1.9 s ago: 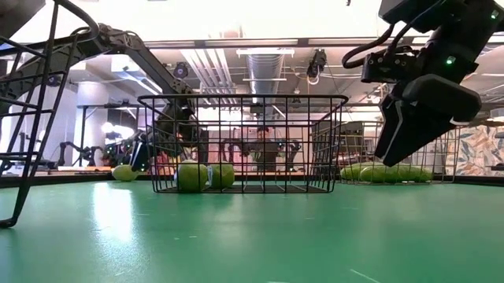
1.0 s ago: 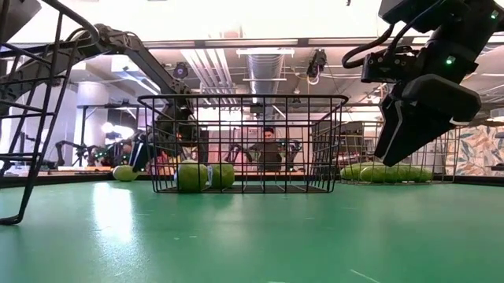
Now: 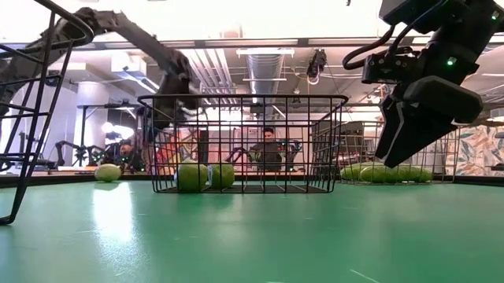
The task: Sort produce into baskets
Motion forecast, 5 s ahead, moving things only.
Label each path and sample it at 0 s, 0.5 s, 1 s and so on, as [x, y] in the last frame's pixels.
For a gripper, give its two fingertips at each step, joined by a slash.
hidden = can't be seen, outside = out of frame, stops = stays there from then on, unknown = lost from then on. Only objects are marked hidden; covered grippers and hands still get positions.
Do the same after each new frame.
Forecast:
green lime: [108, 173] [106, 174] [105, 174] [107, 174] [110, 174] [125, 174] [128, 174] [128, 174] [129, 173] [139, 174] [142, 174]
black wire basket: [31, 108] [31, 108] [31, 108] [36, 110] [44, 114] [54, 117] [57, 118] stops
robot's left gripper: [144, 145]/[145, 145] [129, 107]/[131, 107] [99, 136]/[99, 136] [90, 153]/[90, 153] [91, 164]/[91, 164] [120, 167]/[120, 167] [120, 161]/[132, 161] [118, 163]/[145, 166] [121, 164]/[144, 169] [132, 169]/[154, 171] [135, 170]/[159, 172]
robot's right gripper: [388, 166]/[378, 157] [400, 165]/[384, 156] [406, 163]/[389, 156] [408, 159]/[391, 154] [418, 158]/[397, 153] [415, 157]/[394, 151] [415, 158]/[393, 150] [414, 157]/[394, 151] stops

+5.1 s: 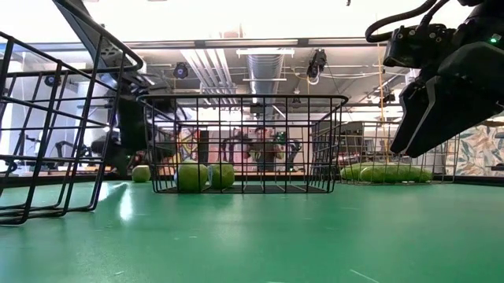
green lime: [142, 174] [143, 173] [155, 152] [202, 86] [253, 111] [256, 155] [255, 175] stops
robot's left gripper: [129, 176]/[154, 177] [133, 176]/[155, 178] [149, 163]/[159, 163] [204, 84]/[212, 75] [260, 116]/[273, 110] [251, 162]/[268, 161] [255, 132]/[280, 128] [246, 57]/[258, 48] [196, 35]/[198, 24] [148, 62]/[147, 53] [137, 60]/[132, 50]
robot's right gripper: [411, 155]/[395, 151] [412, 156]/[395, 151] [412, 156]/[395, 152] [410, 151]/[392, 149] [465, 139]/[431, 143] outside/[494, 125] outside/[501, 76] [384, 38]/[353, 56] outside/[314, 7] [360, 44]/[349, 59] [411, 63]/[388, 81]

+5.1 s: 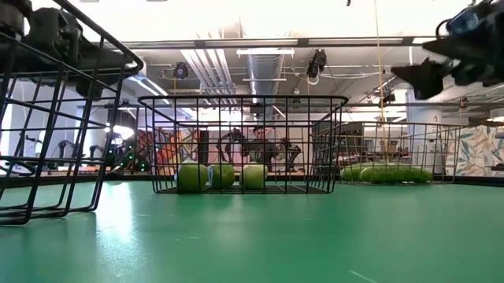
robot's left gripper: [137, 69]/[132, 59] [134, 77]/[127, 68] [129, 78]/[118, 68] stops
robot's right gripper: [420, 60]/[391, 80] [402, 71]/[397, 75] [396, 88]/[396, 88] [395, 96]/[395, 96] stops

